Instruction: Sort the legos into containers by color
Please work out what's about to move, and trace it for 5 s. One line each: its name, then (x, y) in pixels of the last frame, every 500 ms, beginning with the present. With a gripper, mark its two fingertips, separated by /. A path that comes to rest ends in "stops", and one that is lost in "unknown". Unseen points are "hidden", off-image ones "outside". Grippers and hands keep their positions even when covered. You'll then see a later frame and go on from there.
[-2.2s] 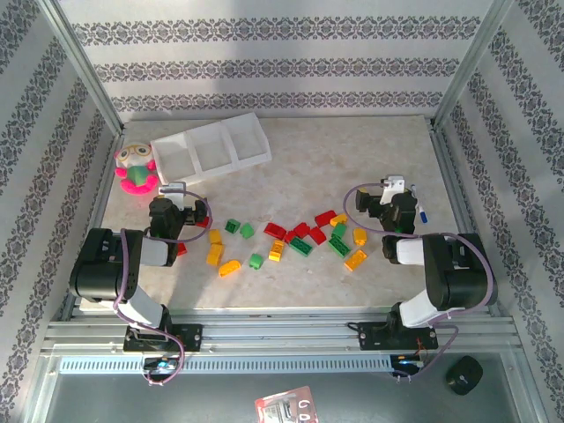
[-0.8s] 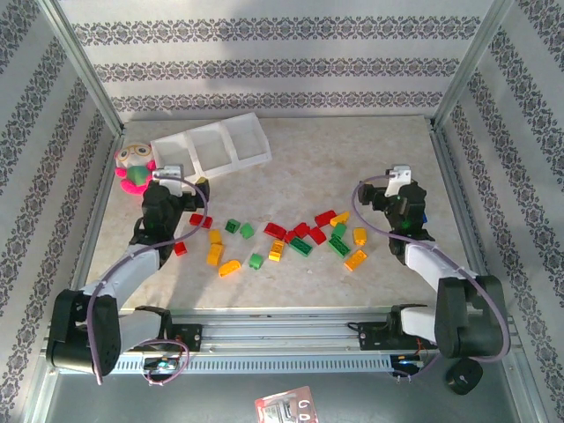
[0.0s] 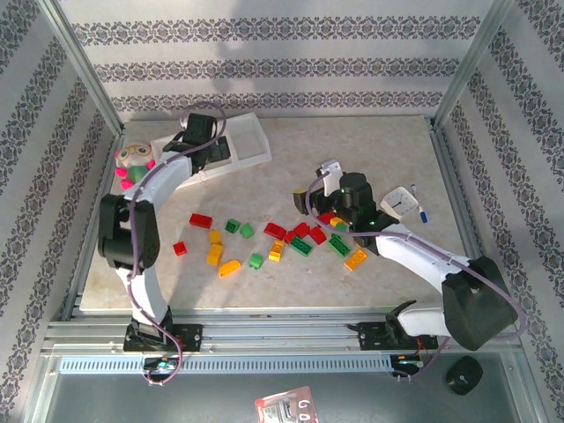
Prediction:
white three-compartment tray: (211, 150) (214, 153) (217, 157) (240, 170) (267, 173) stops
small yellow brick: hidden hidden hidden hidden hidden (360, 236) (360, 236) hidden hidden hidden (305, 176)
robot's left gripper: (190, 156)/(219, 148) (196, 168)/(210, 163) (202, 171)/(207, 170) (223, 188)/(228, 187) (245, 187)/(250, 187) (240, 183)/(267, 182) (272, 188)/(294, 204) (288, 196)/(307, 216) (277, 201)/(297, 222) (262, 203)/(285, 223) (215, 204)/(245, 202)
robot's right gripper: (298, 190)/(325, 178) (297, 196)/(324, 184) (298, 196)/(325, 183) (301, 195)/(328, 184) (315, 205)/(345, 200) (349, 206)/(378, 213) (351, 231)/(370, 234) (356, 234)/(363, 234) (337, 194)/(344, 194) (302, 165)/(309, 165) (296, 168)/(321, 164)

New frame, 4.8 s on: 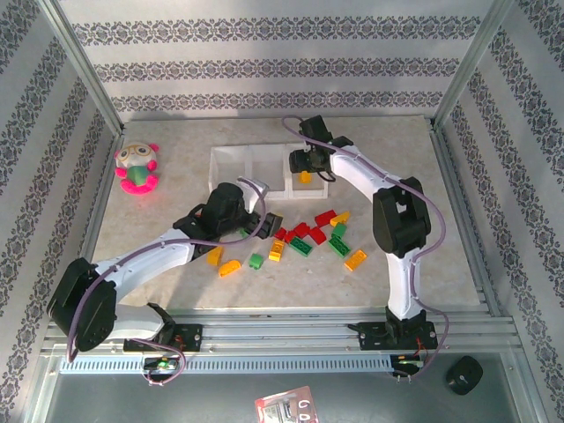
long red brick: hidden (201, 220) (201, 220) (202, 222) (201, 180) (222, 171) (226, 180) stops
robot's left gripper: (253, 200)/(278, 216) (189, 216)/(217, 201) (191, 225)/(205, 208) (196, 225)/(201, 219) (193, 185)/(199, 180) (215, 170)/(221, 166) (212, 173)/(238, 161) (248, 180)/(278, 186) (276, 203)/(293, 228) (285, 207)/(298, 234) (268, 210)/(286, 235)
robot's right gripper: (296, 165)/(315, 163) (289, 175)/(315, 167) (273, 192)/(299, 182) (275, 192)/(300, 181) (273, 189)/(298, 178) (272, 189)/(298, 178) (292, 192)/(319, 186) (332, 213)/(360, 219) (333, 226)/(352, 231) (338, 230)/(346, 232) (307, 188)/(315, 187)

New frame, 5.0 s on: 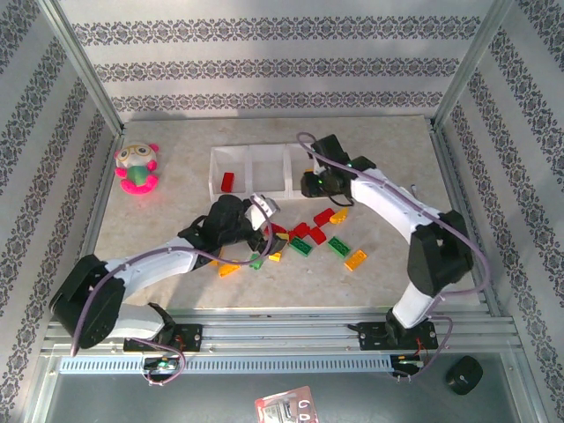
stepped yellow brick: (214, 255) (214, 255) (214, 255) (214, 255) (212, 255) (216, 238) hidden hidden hidden hidden (300, 167)
robot's left gripper: (269, 210)/(286, 235) (240, 208)/(265, 228) (217, 214)/(248, 224) (197, 236)/(229, 239) (202, 251)/(219, 253) (211, 241)/(219, 242) (248, 186)/(255, 187) (289, 159)/(296, 160) (293, 153)/(310, 158) (286, 159)/(307, 175) (281, 195)/(297, 219)
robot's right gripper: (307, 189)/(316, 188) (275, 170)/(282, 169) (265, 168)/(287, 163) (278, 173)/(302, 168) (280, 183)/(304, 177) (281, 177)/(306, 172) (302, 178)/(327, 177) (326, 184)/(352, 186) (332, 185)/(357, 188) (338, 189)/(361, 198) (340, 204)/(356, 215)

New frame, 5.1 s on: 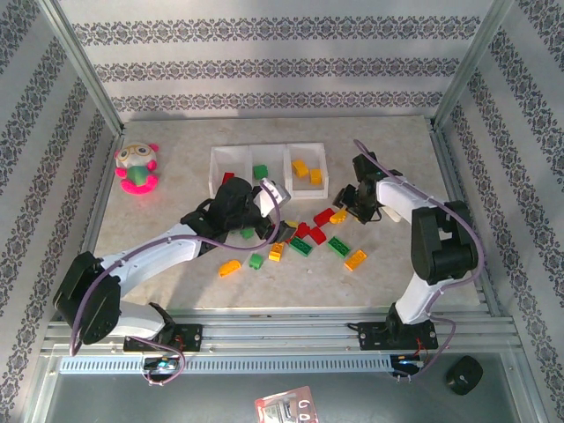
curved yellow brick: (339, 216) (341, 219) (342, 204) (318, 170) (313, 181) stops
long red brick: (324, 217) (324, 217) (324, 217) (324, 217) (324, 217) (324, 217) (324, 217) (324, 218) (323, 219) (316, 206) (256, 163)
robot's left gripper: (280, 199)/(296, 224) (280, 201)/(296, 226) (277, 203)/(295, 228) (264, 204)/(286, 225) (241, 206)/(270, 215) (200, 219)/(231, 217) (202, 224)/(232, 224) (202, 227)/(233, 227) (201, 230)/(231, 230) (203, 225)/(233, 226) (201, 224)/(230, 227)
robot's right gripper: (339, 207)/(353, 217) (341, 214)/(346, 217) (342, 200)/(346, 203) (316, 162)/(320, 163) (307, 161)/(326, 163) (296, 168)/(320, 165) (299, 206)/(324, 205) (311, 212)/(335, 216) (325, 218)/(334, 219) (311, 197)/(319, 197) (253, 155)/(260, 153)

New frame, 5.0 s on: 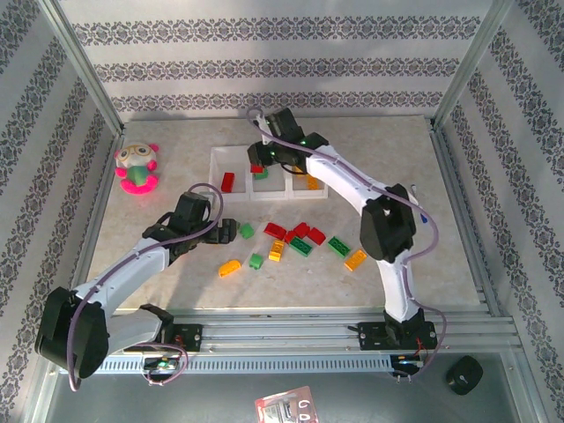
long red brick: (256, 163) (235, 158) (231, 165) stops
small red brick: hidden hidden (180, 249) (180, 249) hidden hidden hidden hidden (235, 177) (240, 181) (240, 181)
robot's left gripper: (201, 224)/(230, 227) (200, 222)/(230, 224) (189, 223)/(221, 224) (169, 238)/(200, 231) (172, 247)/(195, 238) (181, 252)/(188, 249) (183, 199)/(191, 196) (218, 168)/(226, 166) (205, 173)/(234, 173) (203, 211)/(227, 220) (208, 230)/(223, 237)
robot's right gripper: (253, 155)/(261, 153) (232, 150)/(240, 150) (233, 158)/(257, 153) (263, 191)/(287, 180) (263, 195)/(286, 183) (265, 199)/(288, 186) (265, 197)/(288, 184) (268, 198)/(291, 185) stops

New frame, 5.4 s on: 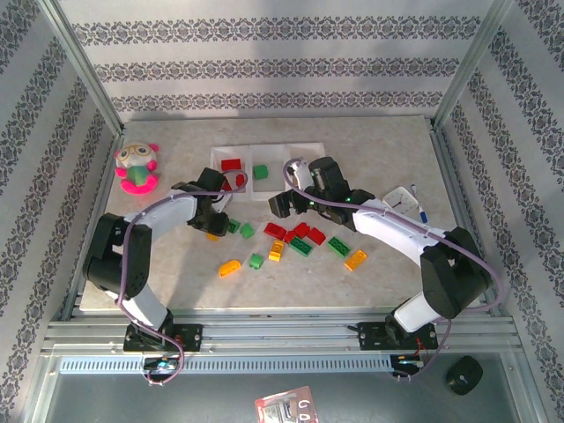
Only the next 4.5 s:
small yellow brick: (213, 233) hidden hidden hidden (315, 182) stops
robot's left gripper: (213, 228)/(221, 231) (259, 199)/(266, 204) (305, 161)/(313, 165) (308, 154)/(316, 159) (292, 147)/(317, 160) (258, 180)/(289, 190) (230, 235)/(260, 235) (215, 265)/(245, 261) (217, 275)/(241, 268) (219, 274)/(237, 269)
robot's right gripper: (272, 201)/(296, 189) (306, 192)/(333, 185) (330, 195)/(359, 192) (334, 199)/(363, 197) (332, 201)/(361, 198) (324, 199)/(352, 194) (305, 202)/(329, 191) (299, 208)/(323, 195) stops

